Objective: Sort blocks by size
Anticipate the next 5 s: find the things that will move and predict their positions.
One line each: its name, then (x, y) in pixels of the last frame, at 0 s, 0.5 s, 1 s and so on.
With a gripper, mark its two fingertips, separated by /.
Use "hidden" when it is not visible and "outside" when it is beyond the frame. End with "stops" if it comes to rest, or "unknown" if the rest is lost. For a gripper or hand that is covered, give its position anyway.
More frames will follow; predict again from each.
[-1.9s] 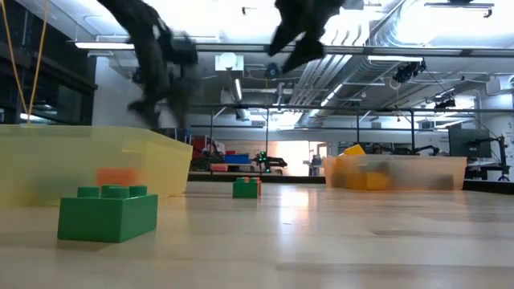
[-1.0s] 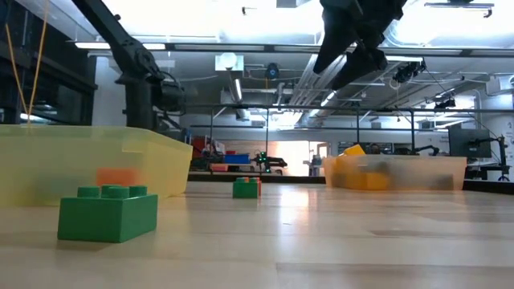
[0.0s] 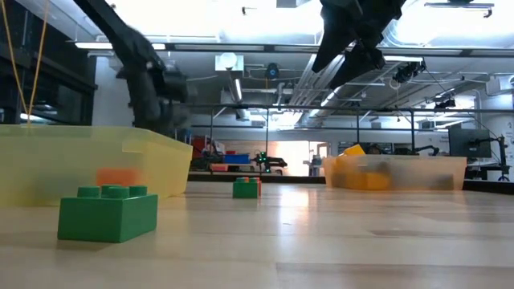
robot's left gripper: (154, 165)/(160, 163) (89, 71)/(88, 62) (77, 90)/(68, 61) (155, 11)/outside outside outside outside outside stops
robot's right gripper: (314, 73)/(330, 89) (314, 75)/(329, 88) (294, 57)/(308, 78) (225, 123)/(242, 135) (248, 152)/(248, 152) (249, 177)/(249, 177) (249, 147)/(249, 147) (244, 144)/(253, 150) (243, 173)/(254, 172) (251, 187)/(257, 186) (141, 60)/(152, 70)

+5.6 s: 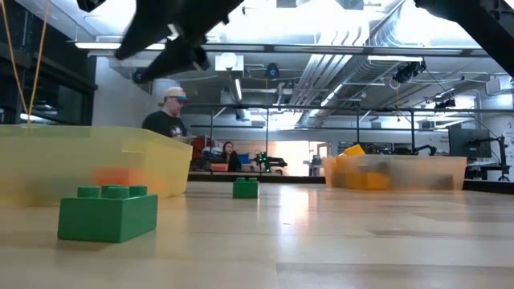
green block: (245, 189) (245, 189) (245, 189) (245, 189) (245, 189) (258, 188) (270, 187) (278, 188) stops
robot's right gripper: (114, 54)/(140, 76) (232, 75)/(235, 89) (284, 77)/(295, 100) (264, 65)/(272, 91) (230, 147)/(244, 155) (230, 177)/(239, 178) (231, 201)/(242, 196) (236, 200)/(240, 198) (215, 161)/(219, 162) (255, 130)/(261, 134) (272, 149)/(282, 158)

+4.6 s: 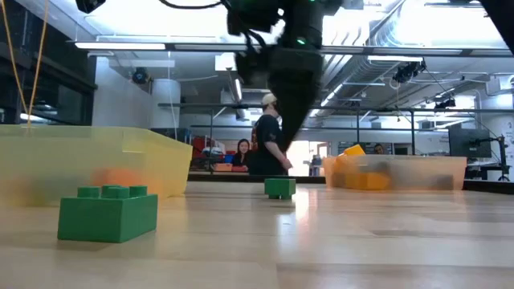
green block: (279, 189) (279, 189) (279, 189) (261, 167) (216, 114) (179, 71) hidden hidden hidden hidden hidden
robot's right gripper: (279, 145)/(281, 148) (270, 156)/(284, 163) (272, 159)/(292, 167) (267, 196)/(286, 196) (290, 193)/(296, 191) (144, 64)/(155, 78) (103, 33)/(137, 81) (207, 52)/(226, 67) (262, 75)/(277, 76) (262, 79)/(277, 81) (264, 80)/(277, 82)

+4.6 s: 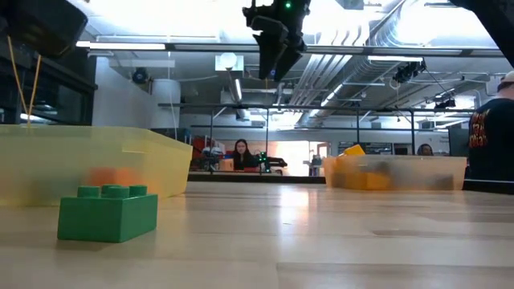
green block: (108, 214) (108, 214) (108, 214) (108, 214) (108, 214) (108, 214) (108, 214) (108, 214) (108, 214) (108, 214) (119, 209)
robot's left gripper: outside outside outside (104, 44)/(106, 38) (58, 109)/(49, 96) (122, 50)/(117, 16) (154, 24)/outside (159, 30)/outside (159, 26)/outside (167, 14)/outside (170, 11)/outside
robot's right gripper: (263, 79)/(277, 82) (264, 80)/(277, 82) (271, 81)/(282, 82) (293, 40)/(308, 50) (311, 48)/(325, 58) (273, 38)/(283, 85) (237, 47)/(242, 83) (199, 20)/(209, 92) (27, 143)/(140, 151) (22, 227)/(146, 200) (50, 255)/(133, 224)

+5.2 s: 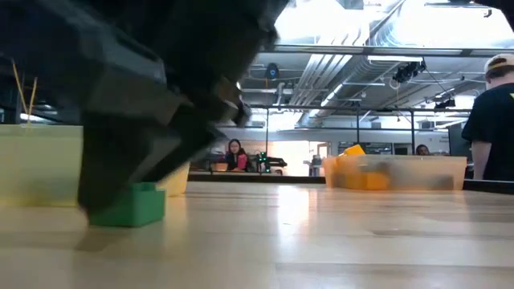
green block: (127, 205) (370, 207) (400, 208) (400, 208) (400, 208) (396, 209) (327, 129) (167, 92) hidden hidden hidden
robot's left gripper: (171, 10)/outside outside outside outside outside outside outside outside outside stops
robot's right gripper: (85, 207)/(130, 195) (123, 19)/(124, 19) (301, 95)/(308, 93) (366, 126)/(399, 134) (368, 166)/(411, 178) (367, 223)/(414, 222) (368, 191)/(388, 193) outside/(138, 24) (149, 12)/(184, 53) outside outside

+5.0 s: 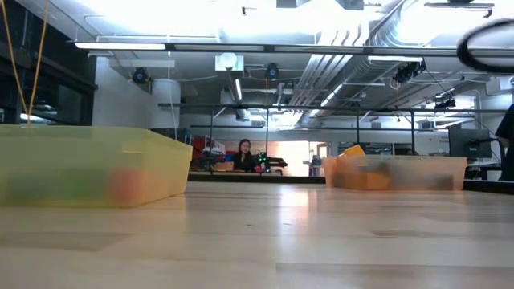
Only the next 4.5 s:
blue block: hidden hidden hidden hidden (356, 87) (186, 31) hidden hidden hidden hidden
robot's right gripper: outside outside outside outside (324, 101)/(328, 107) (157, 22)/(172, 41) (107, 40)/(125, 63) (95, 36)/(125, 75) (107, 15)/(136, 51) (285, 84)/(290, 89)

